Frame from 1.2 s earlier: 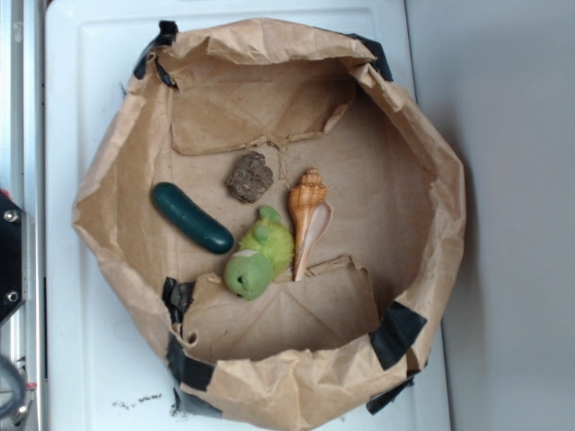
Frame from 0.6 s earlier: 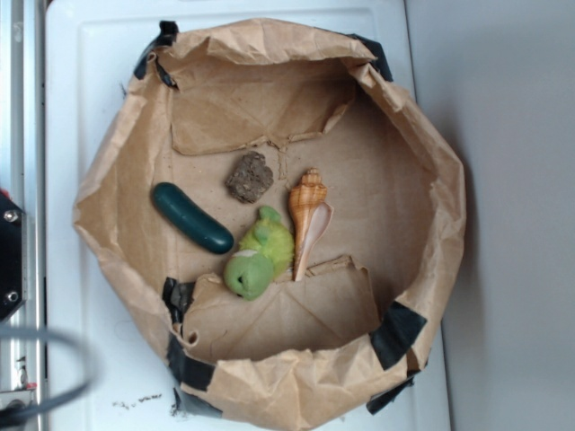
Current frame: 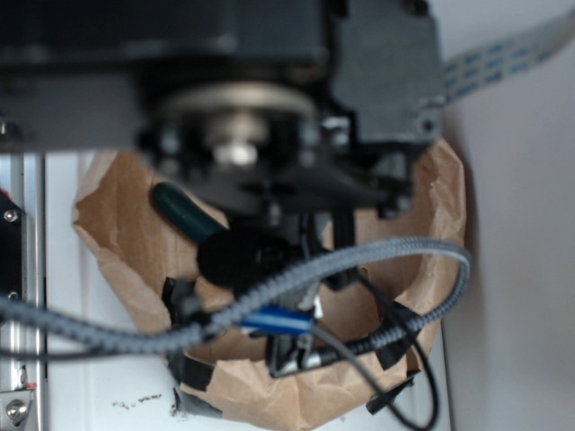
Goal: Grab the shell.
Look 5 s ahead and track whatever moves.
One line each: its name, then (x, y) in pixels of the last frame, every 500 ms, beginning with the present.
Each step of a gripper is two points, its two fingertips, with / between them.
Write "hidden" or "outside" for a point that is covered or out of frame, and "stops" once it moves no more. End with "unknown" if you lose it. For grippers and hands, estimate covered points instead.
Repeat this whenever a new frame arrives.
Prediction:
green plush toy: hidden hidden (259, 255) (259, 255) (260, 252) (259, 251) (257, 254) (258, 255) (258, 255) (257, 254) (251, 246)
black robot gripper: (243, 207)/(328, 207) (256, 204)/(339, 204) (298, 203)/(369, 203) (309, 215)/(375, 215) (304, 231)/(357, 231) (305, 228)/(345, 225) (305, 219)/(344, 214) (305, 216)/(346, 209) (302, 210)/(349, 213) (294, 202)/(350, 227) (282, 205)/(338, 230)

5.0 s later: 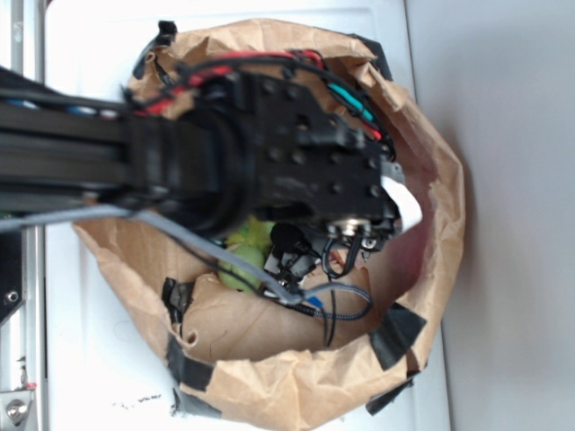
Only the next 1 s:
black robot gripper: (282, 205)/(338, 230) (291, 212)/(336, 233) (301, 215)/(331, 230)

